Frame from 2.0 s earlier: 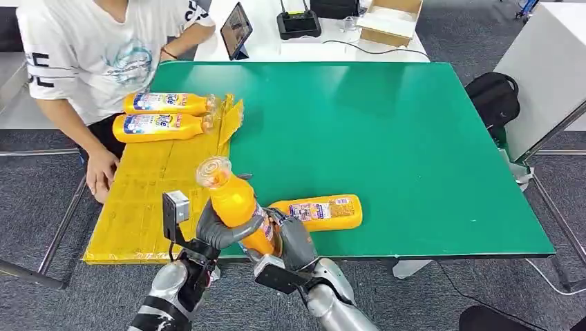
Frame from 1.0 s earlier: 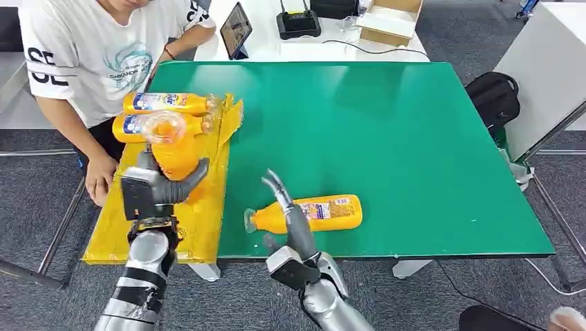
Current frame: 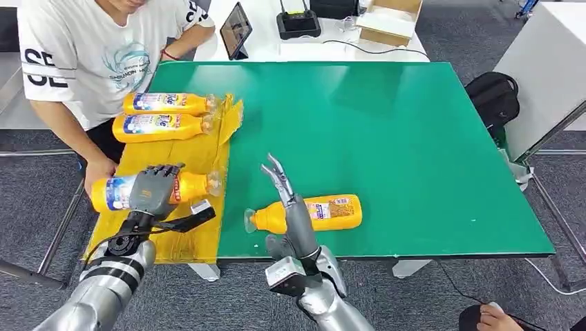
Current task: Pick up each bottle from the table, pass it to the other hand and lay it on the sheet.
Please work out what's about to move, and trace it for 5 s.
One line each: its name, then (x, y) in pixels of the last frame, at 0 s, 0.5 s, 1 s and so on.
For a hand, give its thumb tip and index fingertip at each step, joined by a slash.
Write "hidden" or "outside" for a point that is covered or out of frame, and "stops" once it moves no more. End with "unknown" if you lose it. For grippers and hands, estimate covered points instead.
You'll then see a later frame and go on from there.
orange detergent bottle: (153, 189) (158, 193) (162, 195) (164, 197) (164, 197) (166, 196) (157, 161) (157, 153) stops
left robot hand: (179, 197)/(182, 165) (187, 197)/(185, 170) (197, 194)/(192, 167) (203, 182)/(193, 154) (188, 166)/(164, 144) (179, 165)/(135, 141) (165, 170)/(112, 148) (160, 183)/(100, 156) (186, 192)/(133, 156) (196, 193)/(147, 157) (206, 195)/(163, 157)
right robot hand: (267, 239)/(269, 155) (261, 240)/(260, 160) (257, 240)/(254, 164) (254, 240)/(252, 167) (244, 245)/(252, 171) (234, 251)/(255, 174) (261, 237)/(278, 173) (311, 219)/(325, 175) (331, 217)/(341, 176) (332, 218)/(332, 164) (326, 218)/(318, 165)
human hand on the left: (114, 180)/(102, 201) (115, 184)/(105, 204) (116, 186)/(107, 206) (117, 187)/(107, 208) (116, 190)/(111, 212) (117, 197)/(118, 219) (121, 144)/(109, 189) (113, 155)/(110, 185) (113, 181)/(104, 204) stops
human hand on the right: (502, 312)/(482, 306) (516, 315)/(487, 307) (529, 310)/(497, 300) (548, 307)/(519, 295) outside outside outside outside outside outside outside

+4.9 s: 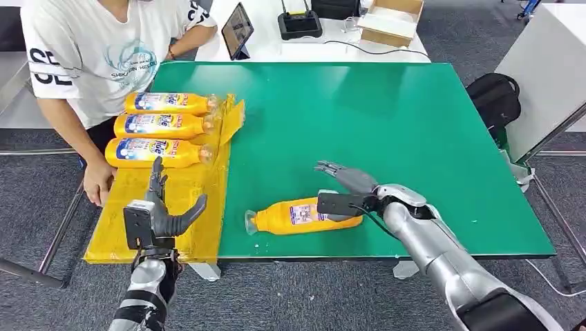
orange detergent bottle: (307, 215) (305, 211) (305, 213) (305, 212) (303, 210) (298, 207) (293, 204) (313, 158) (328, 141) (290, 175) (264, 194)
left robot hand: (203, 195)/(159, 157) (216, 197)/(177, 157) (224, 195)/(185, 155) (226, 194)/(189, 155) (227, 195)/(189, 157) (224, 198)/(186, 160) (221, 201)/(182, 164) (213, 201)/(170, 166) (209, 199)/(165, 166) (243, 209)/(213, 170) (257, 215)/(239, 163)
right robot hand: (327, 217)/(320, 163) (324, 225)/(311, 173) (320, 233)/(304, 182) (314, 236)/(299, 184) (308, 234)/(295, 186) (302, 227)/(292, 186) (295, 221)/(290, 186) (314, 185)/(329, 146) (327, 170)/(352, 130) (294, 204)/(311, 160) (270, 225)/(283, 179)

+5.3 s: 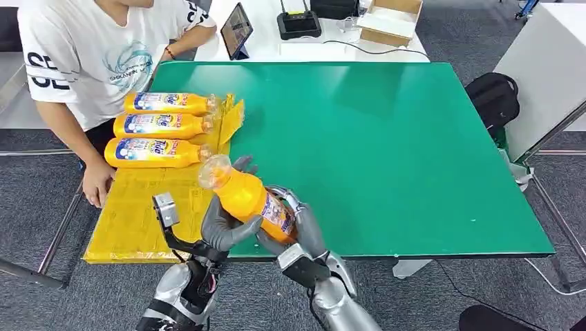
orange detergent bottle: (253, 202) (243, 204) (233, 205) (231, 205) (214, 196) (185, 184) (179, 174) (153, 172) (149, 178) (152, 185) (153, 189)
left robot hand: (261, 219)/(249, 157) (258, 217)/(247, 168) (256, 215)/(246, 178) (256, 212)/(246, 179) (241, 198)/(222, 172) (212, 180)/(181, 165) (195, 188)/(180, 150) (173, 187)/(168, 148) (172, 189)/(168, 156) (177, 193)/(172, 165) (182, 198)/(178, 166)
right robot hand: (259, 234)/(270, 187) (251, 237)/(259, 188) (242, 241)/(248, 188) (233, 246)/(245, 187) (237, 248)/(251, 178) (256, 243)/(259, 164) (266, 242)/(280, 153) (257, 230)/(302, 141) (247, 229)/(295, 142) (238, 233)/(282, 147) (235, 234)/(277, 149)
human hand on the right: outside outside outside outside outside (568, 323)/(546, 319) (535, 315)/(513, 310) (507, 307)/(485, 301) (501, 305)/(481, 301) (500, 304)/(482, 303) (517, 304)/(497, 299)

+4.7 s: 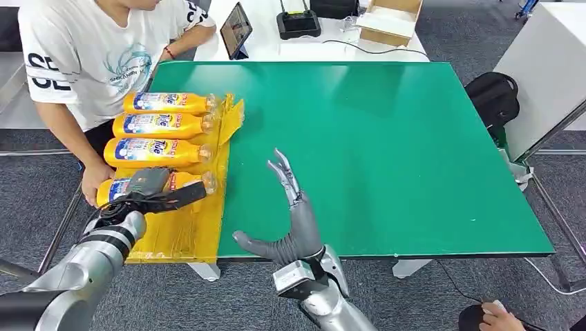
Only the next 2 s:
left robot hand: (179, 195)/(174, 169) (185, 201)/(181, 164) (191, 207)/(188, 159) (206, 188)/(185, 142) (186, 149)/(142, 87)
human hand on the left: (112, 179)/(100, 204) (112, 180)/(100, 204) (113, 181)/(100, 205) (113, 127)/(107, 140) (224, 39)/(226, 50)
human hand on the right: (500, 304)/(483, 304) (529, 304)/(506, 296) (559, 304)/(529, 288) (577, 320)/(559, 319) outside

